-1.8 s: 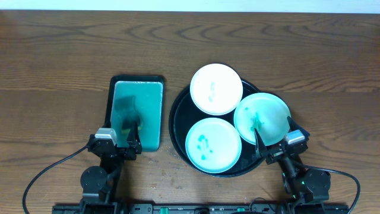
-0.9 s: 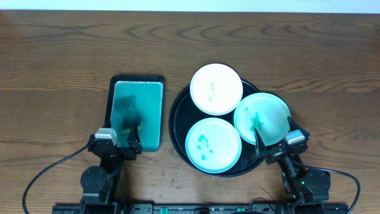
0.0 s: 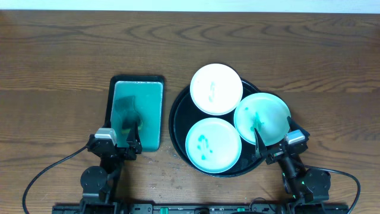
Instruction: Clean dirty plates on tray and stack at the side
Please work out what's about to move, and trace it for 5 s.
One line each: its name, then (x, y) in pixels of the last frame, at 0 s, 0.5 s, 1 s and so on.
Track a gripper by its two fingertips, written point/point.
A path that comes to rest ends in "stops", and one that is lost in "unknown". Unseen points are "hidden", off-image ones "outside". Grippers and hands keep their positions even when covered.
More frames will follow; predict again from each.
green and yellow sponge: (128, 114) (128, 114) (128, 114) (128, 114) (128, 114) (128, 115) (129, 115) (129, 116) (129, 116) (131, 121) (139, 116)
robot's left gripper: (112, 121)/(136, 123) (121, 125)/(142, 126) (117, 129)/(141, 124) (123, 129)/(147, 124) (123, 123)/(147, 120) (122, 123)/(143, 119) (125, 123)/(139, 119) (127, 117)/(132, 115) (122, 115)/(133, 112) (130, 121)/(131, 121) (131, 110)/(132, 109)
robot's right gripper: (256, 129)/(287, 118) (251, 133)/(279, 119) (253, 112)/(280, 106) (243, 143)/(260, 144) (237, 146)/(247, 146) (237, 139)/(237, 139) stops

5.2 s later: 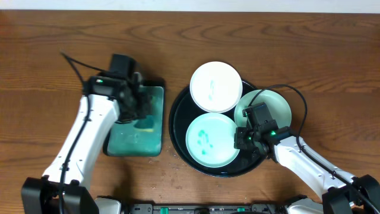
white plate: (216, 87) (216, 87) (216, 87) (220, 87) (222, 86) (225, 86) (227, 86) (227, 86) (226, 86) stops
mint green plate: (263, 116) (263, 116) (263, 116) (265, 119) stops
green and yellow sponge: (142, 114) (199, 122) (206, 140) (203, 134) (212, 134) (206, 133) (201, 132) (202, 137) (205, 143) (173, 114) (138, 119)
robot's left gripper: (145, 112)/(146, 112) (201, 124)/(202, 124) (206, 142)/(207, 142) (202, 134)/(203, 134) (230, 148)/(231, 148) (214, 150)/(215, 150) (191, 133)/(193, 134) (228, 142)/(229, 142) (203, 146)/(204, 147) (170, 112)/(172, 112) (136, 119)/(140, 118)

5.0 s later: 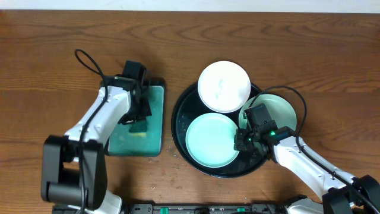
mint green plate: (213, 140) (207, 127) (175, 87) (142, 93) (137, 88) (139, 86) (141, 84) (155, 84) (215, 87) (275, 89) (326, 100)
robot's left gripper: (136, 119)/(140, 118) (124, 113)/(143, 109) (117, 116)/(140, 112) (112, 126)/(136, 120) (91, 130)/(119, 120) stops
robot's right gripper: (239, 141)/(239, 141) (238, 124)/(238, 124) (196, 81)/(196, 81) (161, 82)/(161, 82) (158, 80)/(158, 80) (156, 76)/(156, 76) (155, 77)/(155, 77) (157, 77)/(157, 77) (172, 87)/(172, 87) (267, 67)/(267, 67) (356, 118)/(356, 118)

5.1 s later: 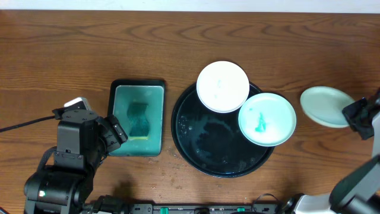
white plate: (223, 87) (223, 87) (223, 87) (223, 87) (217, 87) (207, 87) stops
mint green plate: (328, 106) (320, 112) (316, 114) stops
mint green plate: (267, 119) (267, 119) (267, 119) (267, 119) (252, 123) (221, 134) (218, 139) stops
robot's left gripper: (90, 130)/(118, 119) (90, 130)/(118, 119) (90, 130)/(118, 119) (90, 130)/(118, 119) (90, 130)/(118, 119) (90, 130)/(118, 119) (92, 130)/(120, 119) (108, 130)/(129, 123) (129, 124)/(145, 121) (141, 128)/(142, 128) (137, 119)/(139, 119)
robot's right gripper: (354, 123)/(354, 123) (331, 134)/(334, 138) (304, 109)/(318, 119) (295, 128)/(297, 128) (283, 121)/(283, 121) (246, 142)/(246, 142) (246, 139)/(255, 141) (247, 123)/(255, 123) (247, 127)/(255, 127) (250, 128)/(256, 128) (254, 127)/(260, 127)

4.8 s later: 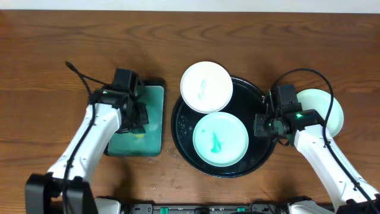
white plate: (207, 87) (207, 87) (207, 87) (207, 87) (208, 86) (215, 84) stops
green and yellow sponge: (138, 119) (138, 126) (153, 121) (168, 117) (210, 128) (213, 133) (204, 130) (219, 135) (216, 140) (213, 142) (221, 142)
robot's left gripper: (137, 122)/(138, 122) (138, 131)/(140, 131) (136, 114)/(138, 113) (164, 117)/(166, 117) (213, 132)/(215, 132) (213, 140)/(214, 141) (196, 134)/(198, 134) (228, 141)/(230, 141) (213, 150)/(215, 150) (195, 135)/(196, 135) (216, 134)/(218, 134)
robot's right gripper: (257, 127)/(263, 127) (249, 127)/(257, 127) (247, 123)/(255, 123) (244, 133)/(244, 133) (244, 134)/(244, 134) stops

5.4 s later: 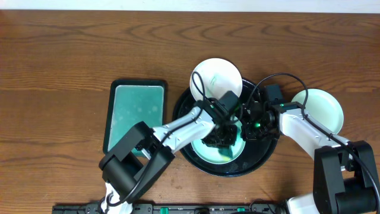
mint green plate: (218, 137) (217, 137) (217, 137) (217, 137) (218, 138) (211, 130) (164, 89) (141, 92) (134, 89) (134, 85) (134, 83)
green and yellow sponge: (227, 142) (218, 145) (197, 132) (161, 112) (137, 121) (134, 125) stops
robot's left gripper: (229, 149)/(231, 149) (216, 155)/(218, 155) (192, 140)/(194, 140) (150, 114)/(152, 114) (127, 122)/(137, 120) (111, 125)/(134, 118) (106, 127)/(133, 118) stops
robot's right gripper: (243, 136)/(243, 136) (243, 136)/(243, 136) (242, 137)/(242, 137) (242, 136)/(242, 136) (242, 134)/(243, 134) (238, 133)/(238, 133) (194, 78)/(194, 78) (165, 83)/(165, 83) (160, 71)/(160, 71) stops

